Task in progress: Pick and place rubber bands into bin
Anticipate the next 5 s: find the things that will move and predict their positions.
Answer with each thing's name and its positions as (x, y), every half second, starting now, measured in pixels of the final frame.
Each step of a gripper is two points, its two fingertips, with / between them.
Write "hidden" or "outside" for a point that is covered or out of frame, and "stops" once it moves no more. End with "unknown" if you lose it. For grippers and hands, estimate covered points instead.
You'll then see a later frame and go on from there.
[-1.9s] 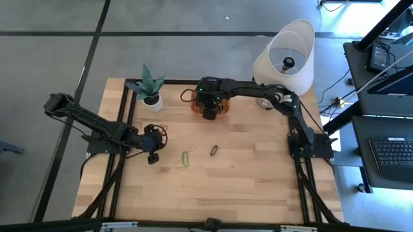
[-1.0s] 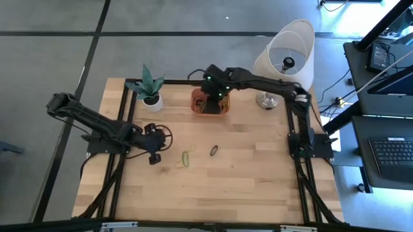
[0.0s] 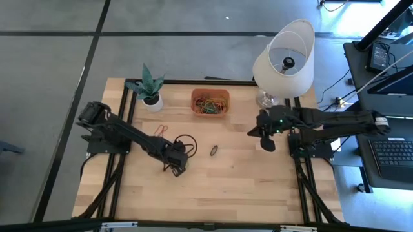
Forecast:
robot's left gripper: (176, 159)/(178, 162) (176, 160)/(176, 161) (176, 157)/(176, 157) (178, 142)/(178, 142) (192, 114)/(192, 114) (209, 92)/(209, 92) (211, 101)/(211, 102) (211, 95)/(213, 101) (209, 107)/(210, 110) (191, 130)/(191, 130) (172, 135)/(172, 135)
robot's right gripper: (247, 135)/(247, 135) (249, 135)/(249, 135) (249, 136)/(249, 135) (251, 139)/(251, 139) (249, 140)/(249, 140) (245, 137)/(245, 137) (243, 131)/(243, 131) (243, 130)/(243, 130) (243, 130)/(243, 130) (241, 129)/(241, 128) (219, 134)/(219, 134)

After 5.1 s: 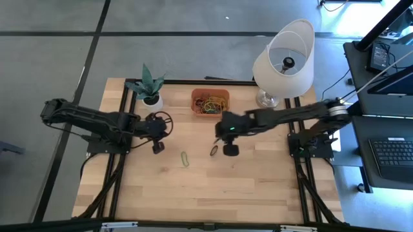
black rubber band: (214, 150) hidden hidden hidden hidden hidden hidden hidden hidden hidden (209, 106)
robot's left gripper: (169, 135)/(169, 135) (163, 138)/(163, 138) (165, 139)/(165, 139) (164, 140)/(164, 140) (166, 139)/(166, 140) (166, 139)/(166, 139) (166, 139)/(166, 139) (167, 139)/(167, 139) (167, 138)/(167, 138) (165, 134)/(165, 134) (159, 128)/(163, 134)
robot's right gripper: (217, 137)/(217, 137) (216, 151)/(214, 146) (216, 152)/(215, 148) (212, 139)/(212, 138) (210, 97)/(210, 97) (214, 102)/(215, 102) (215, 105)/(218, 102) (216, 105)/(219, 100) (213, 99)/(215, 96) (222, 113)/(222, 113) (247, 139)/(247, 139)

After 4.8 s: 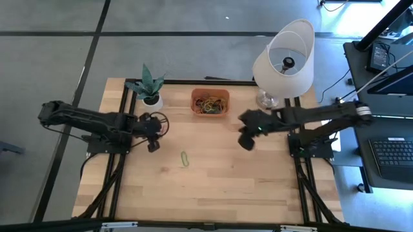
red rubber band: (161, 131) hidden hidden hidden hidden (201, 102) stops
robot's left gripper: (161, 132)/(162, 136) (157, 129)/(162, 134) (163, 133)/(165, 134) (175, 122)/(175, 122) (197, 98)/(197, 98) (203, 100)/(203, 100) (202, 98)/(205, 102) (203, 93)/(207, 98) (204, 112)/(205, 114) (205, 121)/(205, 121) (205, 122)/(205, 122)
robot's right gripper: (238, 131)/(238, 131) (253, 143)/(253, 143) (259, 143)/(259, 142) (259, 144)/(260, 143) (260, 145)/(260, 145) (260, 145)/(260, 145) (259, 141)/(259, 141) (259, 141)/(259, 141) (258, 140)/(258, 140) (253, 137)/(253, 137) (257, 132)/(257, 132)

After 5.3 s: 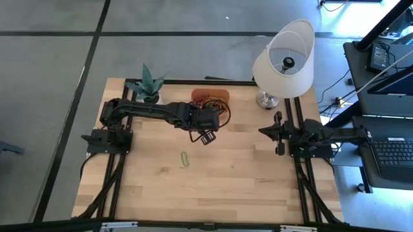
green rubber band: (185, 159) (185, 159) (185, 159) (185, 159) (185, 159) hidden hidden (209, 104) hidden (209, 106) hidden
robot's left gripper: (205, 123)/(205, 123) (205, 123)/(205, 124) (193, 131)/(198, 135) (185, 152)/(192, 156) (182, 157)/(187, 161) (187, 158)/(187, 158) (191, 125)/(191, 125) (211, 95)/(211, 95) (211, 101)/(212, 103) (211, 88)/(214, 94) (213, 89)/(217, 94)

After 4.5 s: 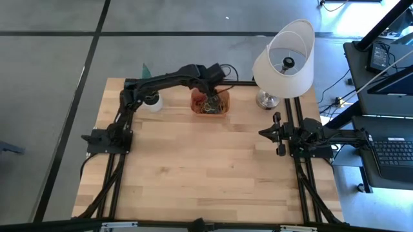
robot's left gripper: (211, 88)/(214, 94) (213, 89)/(217, 94) (218, 105)/(222, 110) (215, 120)/(216, 127) (202, 138)/(202, 144) (180, 133)/(179, 139) (166, 127)/(165, 134) stops

